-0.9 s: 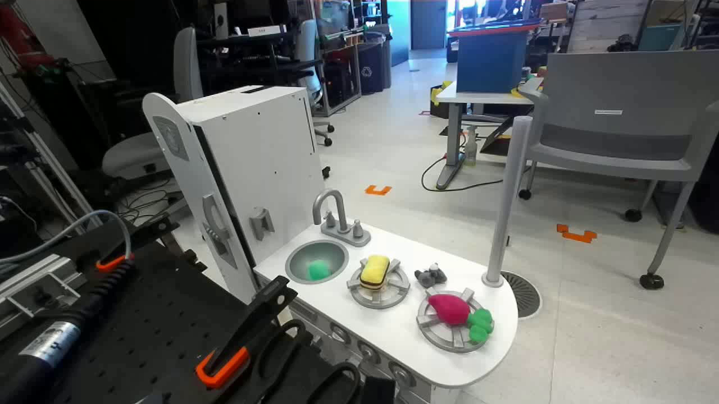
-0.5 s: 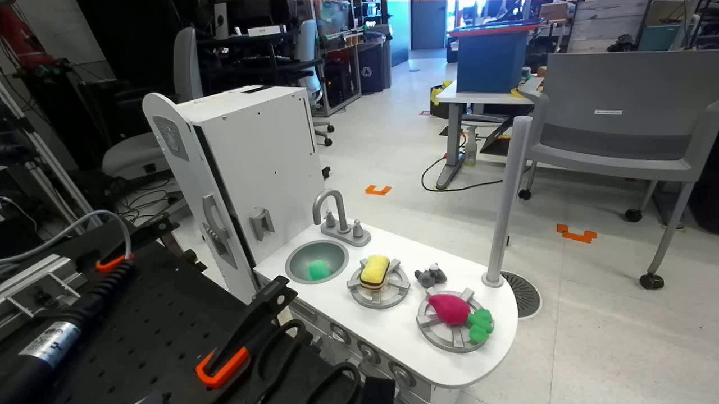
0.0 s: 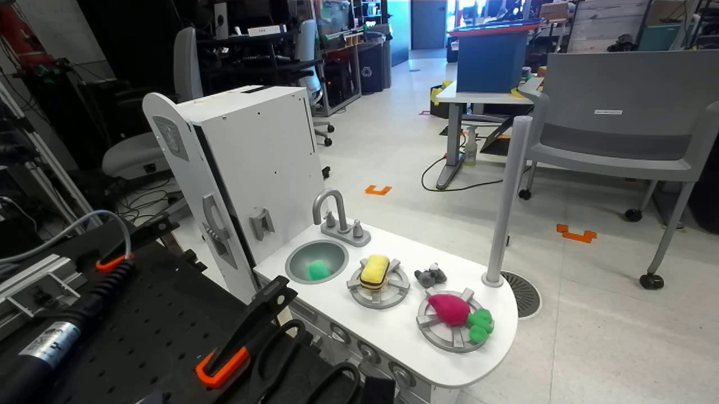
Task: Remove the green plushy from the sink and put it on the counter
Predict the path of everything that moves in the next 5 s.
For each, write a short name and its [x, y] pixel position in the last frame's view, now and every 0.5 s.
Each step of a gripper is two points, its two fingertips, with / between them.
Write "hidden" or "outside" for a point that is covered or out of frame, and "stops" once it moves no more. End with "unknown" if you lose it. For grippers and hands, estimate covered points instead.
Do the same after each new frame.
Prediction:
green plush ball: [318, 269] [318, 269] [318, 269] [318, 269] [318, 269] [318, 269] [318, 269] [320, 269] [318, 270] [315, 270] [333, 263]
gripper: outside [214, 30]/[175, 57] [304, 157]/[264, 161] [329, 225]/[295, 224] [332, 257]/[301, 255] [337, 266]/[306, 266] [336, 269]/[307, 271] [331, 271]/[317, 274] [323, 272]/[317, 273] [314, 266]/[308, 267] [322, 266]/[315, 265]

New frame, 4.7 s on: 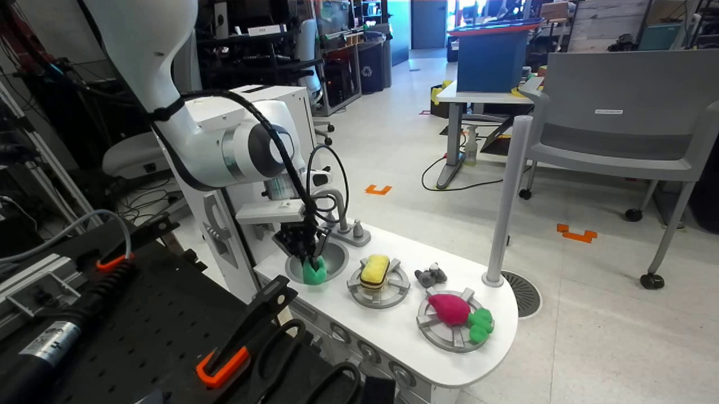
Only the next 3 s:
green plush ball: [315, 270] [343, 260] [371, 249] [386, 263] [398, 281] [397, 294] [390, 311]
gripper: [315, 270]/[308, 270] [332, 255]/[325, 253] [372, 241]/[366, 238] [384, 268]/[379, 265] [399, 284]/[395, 281] [403, 299]/[387, 289] [420, 292]/[392, 278]

